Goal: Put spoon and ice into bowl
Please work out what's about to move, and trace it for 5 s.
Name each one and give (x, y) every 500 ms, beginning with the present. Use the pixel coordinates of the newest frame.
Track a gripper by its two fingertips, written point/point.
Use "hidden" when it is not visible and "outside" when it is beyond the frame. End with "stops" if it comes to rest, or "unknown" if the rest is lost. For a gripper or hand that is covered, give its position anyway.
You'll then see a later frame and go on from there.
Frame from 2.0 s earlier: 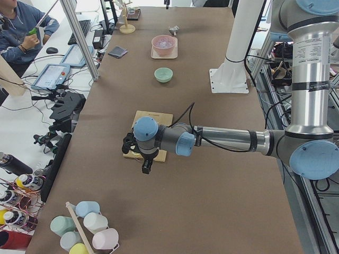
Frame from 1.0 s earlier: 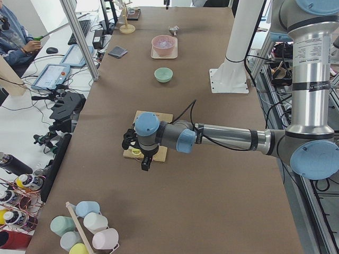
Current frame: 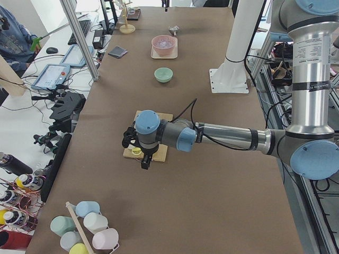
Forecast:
clear ice cube: (165, 44) (165, 44) (165, 44) (165, 44) (165, 44) (165, 44) (165, 44) (165, 43) (165, 43) (165, 54) (166, 67)
left gripper: (144, 169)/(146, 166) (143, 167)/(145, 164) (139, 160)/(141, 157) (133, 149)/(135, 146) (129, 140)/(130, 138) (129, 140)/(130, 137) (128, 140)/(129, 137) (126, 140)/(127, 138) (123, 141)/(124, 138) (125, 140)/(126, 137) (128, 138)/(129, 135)
right gripper: (165, 11)/(167, 11) (165, 13)/(167, 13) (165, 20)/(167, 20) (164, 31)/(166, 31) (164, 40)/(166, 40) (165, 44)/(167, 44) (164, 45)/(167, 45) (164, 44)/(166, 44) (164, 43)/(166, 43) (164, 54)/(166, 54) (165, 67)/(167, 67)

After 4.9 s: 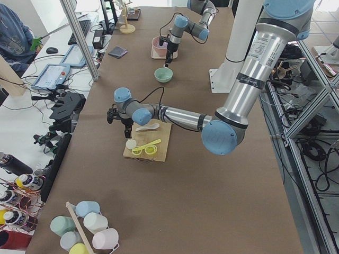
white spoon: (148, 127) (148, 127) (148, 127) (148, 123) (147, 117) (148, 109) (154, 92) (160, 76) stops
clear ice cube: (166, 66) (165, 73) (164, 76) (164, 77) (164, 77) (164, 77) hidden hidden hidden hidden hidden
left gripper: (128, 138)/(129, 135) (130, 137)/(131, 134) (135, 135)/(136, 133) (138, 129)/(138, 127) (140, 122)/(140, 120) (142, 112)/(143, 111) (149, 94)/(149, 93) (155, 76)/(155, 74) (152, 96)/(152, 94) (147, 118)/(148, 116) (143, 140)/(145, 138)
right gripper: (165, 66)/(167, 67) (164, 73)/(166, 73) (164, 67)/(167, 67) (164, 59)/(166, 60) (163, 52)/(165, 52) (161, 44)/(164, 44) (161, 33)/(163, 33) (160, 21)/(162, 21) (160, 17)/(162, 17) (160, 13)/(162, 13) (161, 10)/(162, 10)

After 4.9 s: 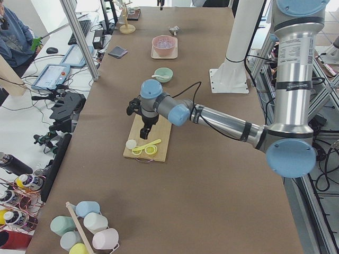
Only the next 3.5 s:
left gripper: (143, 139)/(145, 137) (146, 156)/(148, 153) (150, 173)/(151, 170) (152, 182)/(154, 179) stops

